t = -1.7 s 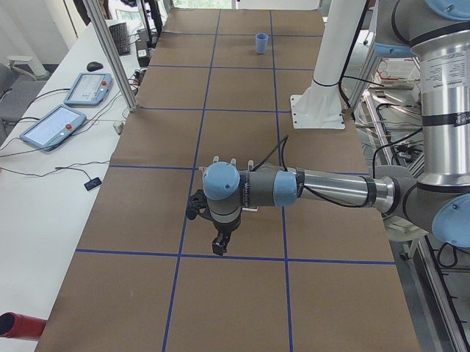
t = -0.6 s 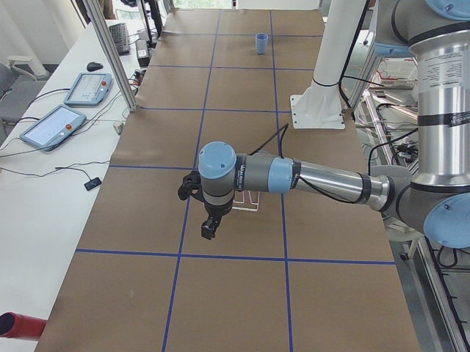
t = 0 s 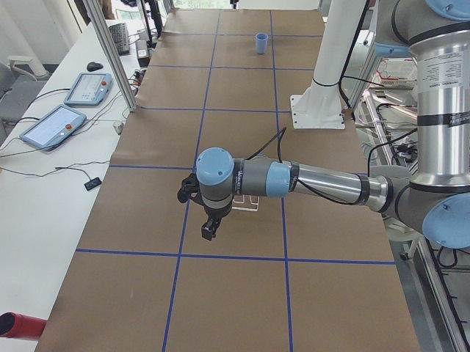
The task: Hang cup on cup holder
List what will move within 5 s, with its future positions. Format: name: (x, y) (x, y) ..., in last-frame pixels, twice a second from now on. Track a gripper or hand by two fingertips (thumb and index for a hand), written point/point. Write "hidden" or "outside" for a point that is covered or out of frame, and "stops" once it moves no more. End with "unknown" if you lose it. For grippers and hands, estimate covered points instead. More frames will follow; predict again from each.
light blue cup: (261, 43) (261, 43) (261, 43) (261, 43) (260, 43) (258, 43) (248, 42) (234, 40) (225, 38) (231, 35) (236, 32)
green-handled reacher tool: hidden hidden hidden hidden hidden hidden hidden hidden (70, 116) (73, 122) (75, 125)
hand in image (person's right) on the left: outside outside outside outside outside outside outside outside (44, 65)/(43, 74) (36, 66)/(35, 73) (34, 70)/(33, 75)
hand in image (person's left, with bracelet) on the right: outside outside outside outside outside outside outside outside (58, 29)/(63, 32) (53, 40)/(58, 44) (49, 51)/(54, 54)
robot's left gripper: (212, 235)/(225, 212) (213, 235)/(226, 211) (212, 234)/(225, 211) (212, 233)/(225, 210) (212, 233)/(225, 210) (210, 231)/(224, 208) (192, 212)/(208, 191) (173, 178)/(190, 158) (179, 139)/(192, 117) (193, 107)/(200, 85) (209, 79)/(210, 56)
robot's right gripper: (235, 12)/(232, 8) (245, 25)/(241, 19) (256, 34)/(252, 28) (258, 40)/(254, 34) (258, 41)/(256, 39) (257, 40)/(256, 40) (247, 38)/(247, 38) (230, 37)/(230, 37) (224, 33)/(224, 33) (227, 30)/(227, 30) (234, 36)/(234, 36)

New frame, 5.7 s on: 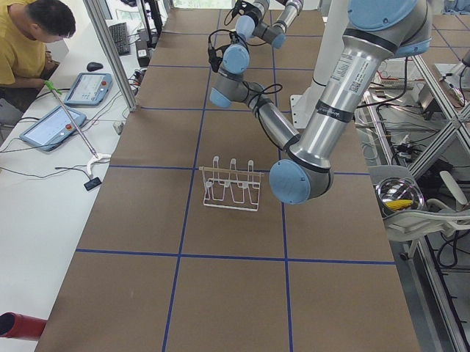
light blue cup: (245, 28) (248, 27) (252, 26) (253, 26) (253, 26) (254, 26) (252, 26) (248, 26) (240, 31) (231, 37) hidden
hand in image (person's right) on the left: (48, 81)/(48, 87) (45, 85)/(44, 90) (41, 88)/(39, 94) (45, 83)/(46, 89) (48, 79)/(51, 86) (47, 79)/(50, 86) (51, 75)/(53, 82) (56, 70)/(57, 76) (71, 63)/(74, 67) (87, 58)/(93, 59) (92, 60)/(99, 63)
hand in image (person's left, with bracelet) on the right: (48, 67)/(54, 66) (46, 71)/(51, 70) (44, 74)/(50, 73) (48, 66)/(54, 66) (48, 55)/(54, 54) (18, 17)/(16, 12) (34, 24)/(34, 20) (67, 46)/(71, 45) (74, 51)/(80, 51) stops
robot's left gripper: (237, 63)/(232, 41) (247, 50)/(241, 28) (249, 46)/(242, 25) (251, 47)/(244, 25) (253, 45)/(246, 25) (254, 42)/(249, 27) (253, 42)/(249, 27) (250, 41)/(245, 25) (239, 40)/(235, 23) (229, 55)/(227, 38) (214, 66)/(214, 48)
robot's right gripper: (241, 37)/(241, 37) (243, 35)/(243, 36) (247, 37)/(247, 38) (248, 37)/(247, 38) (248, 38)/(247, 39) (248, 37)/(248, 39) (252, 27)/(247, 39) (253, 24)/(246, 42) (238, 28)/(234, 41) (221, 29)/(222, 34) (222, 30)/(222, 28)

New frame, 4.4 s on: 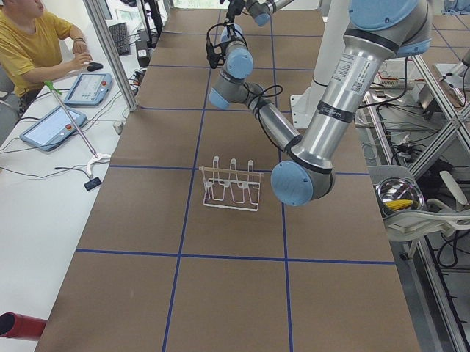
light blue cup: (231, 37) hidden hidden hidden (201, 118) (204, 126) (210, 140) (211, 147) (210, 151) (210, 155) (210, 160)
hand in image (person's right) on the left: (86, 57)/(92, 59) (91, 60)/(98, 63) (94, 62)/(102, 65) (94, 61)/(101, 65) (93, 61)/(100, 65) (92, 60)/(98, 64) (90, 60)/(96, 63) stops
robot's left gripper: (231, 52)/(229, 35) (216, 65)/(216, 48) (207, 75)/(209, 58) (197, 95)/(201, 79) (194, 113)/(201, 100) (205, 131)/(213, 120) (210, 141)/(217, 131) (207, 146)/(215, 136) (209, 150)/(216, 140) (205, 157)/(213, 147) (208, 162)/(216, 152)
robot's right gripper: (222, 29)/(223, 36) (221, 30)/(222, 29) (226, 24)/(225, 19) (231, 13)/(228, 6) (234, 9)/(231, 2) stops

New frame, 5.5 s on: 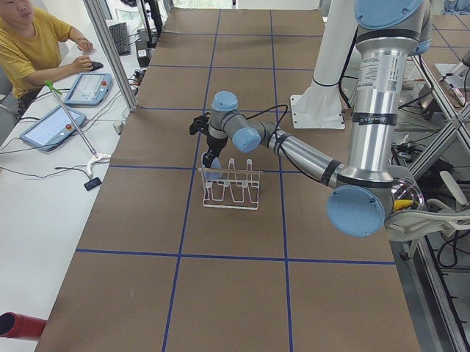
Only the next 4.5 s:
hand in image (person's left, with bracelet) on the right: (81, 49)/(87, 51) (81, 49)/(87, 51) (82, 50)/(89, 52) (85, 52)/(92, 53) stops
robot's left gripper: (208, 167)/(215, 158) (206, 169)/(215, 158) (206, 162)/(217, 148) (198, 178)/(211, 163) (197, 223)/(211, 203) (210, 236)/(221, 212) stops

